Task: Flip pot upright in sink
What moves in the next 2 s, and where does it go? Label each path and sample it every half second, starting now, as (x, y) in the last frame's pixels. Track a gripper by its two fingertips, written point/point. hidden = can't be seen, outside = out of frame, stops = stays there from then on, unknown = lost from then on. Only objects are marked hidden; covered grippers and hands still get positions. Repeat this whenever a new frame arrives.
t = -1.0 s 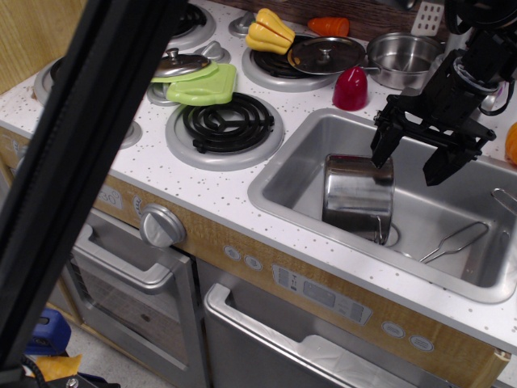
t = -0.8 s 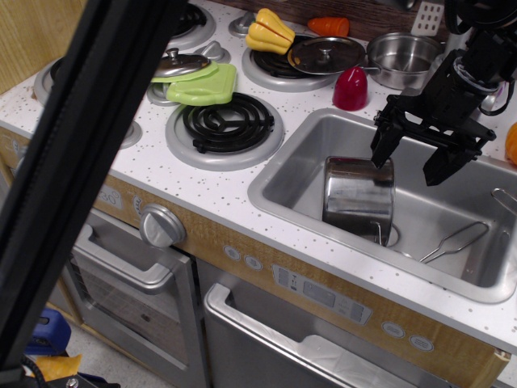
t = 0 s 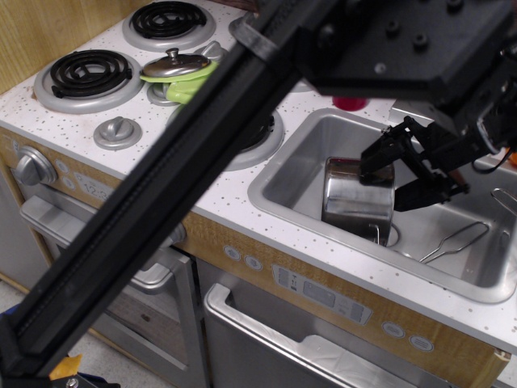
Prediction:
stainless steel pot: (359, 200) (347, 200) (331, 196) (350, 200) (353, 200)
black robot gripper: (363, 171)/(393, 208) (338, 180)/(352, 203) (315, 173)/(323, 186) (312, 185)/(323, 191) (302, 196)/(315, 196)

